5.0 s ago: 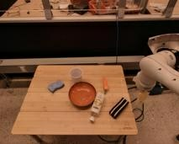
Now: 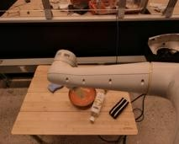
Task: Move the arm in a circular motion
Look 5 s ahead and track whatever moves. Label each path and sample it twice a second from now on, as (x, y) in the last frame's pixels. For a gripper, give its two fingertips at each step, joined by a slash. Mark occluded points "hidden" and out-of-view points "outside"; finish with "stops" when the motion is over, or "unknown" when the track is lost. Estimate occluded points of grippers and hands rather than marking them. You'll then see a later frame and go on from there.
robot's right gripper: (82, 98)/(71, 79) (84, 96)/(73, 78) (92, 96)/(80, 78) (89, 95)/(78, 77) (89, 94)/(77, 76) (88, 93)/(75, 76) (87, 92)/(74, 75) (87, 92)/(74, 75) (92, 87)/(81, 70) (107, 83)/(98, 65) (118, 87)/(111, 68)

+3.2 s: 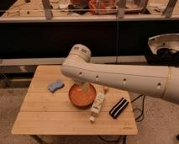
robot's right gripper: (86, 92)/(73, 75) (87, 91)/(74, 73) (100, 85)/(90, 67) (113, 83)/(105, 65) (118, 92)/(112, 72) (111, 103)/(105, 81) (93, 101)/(87, 79) (93, 91)/(87, 70) (111, 89)/(107, 69) (132, 98)/(129, 77) (140, 105)/(136, 83)

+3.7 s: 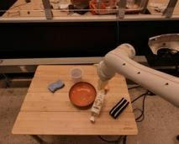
robot's right gripper: (99, 89)/(94, 69) (120, 91)/(116, 71) (138, 101)/(134, 80) (136, 107)/(131, 84) (116, 110)/(112, 87) (94, 111)/(89, 88) (82, 102)/(75, 81) (80, 88)/(73, 71) (78, 83)/(71, 67) (77, 78)/(69, 63) (81, 73)/(74, 59)

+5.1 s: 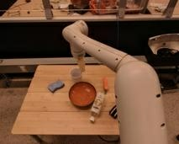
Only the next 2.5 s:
robot's right gripper: (82, 73)/(76, 59) (93, 72)/(86, 58) (101, 74)/(95, 59) (116, 80)/(111, 64) (126, 88)/(122, 71) (122, 98)/(119, 78)

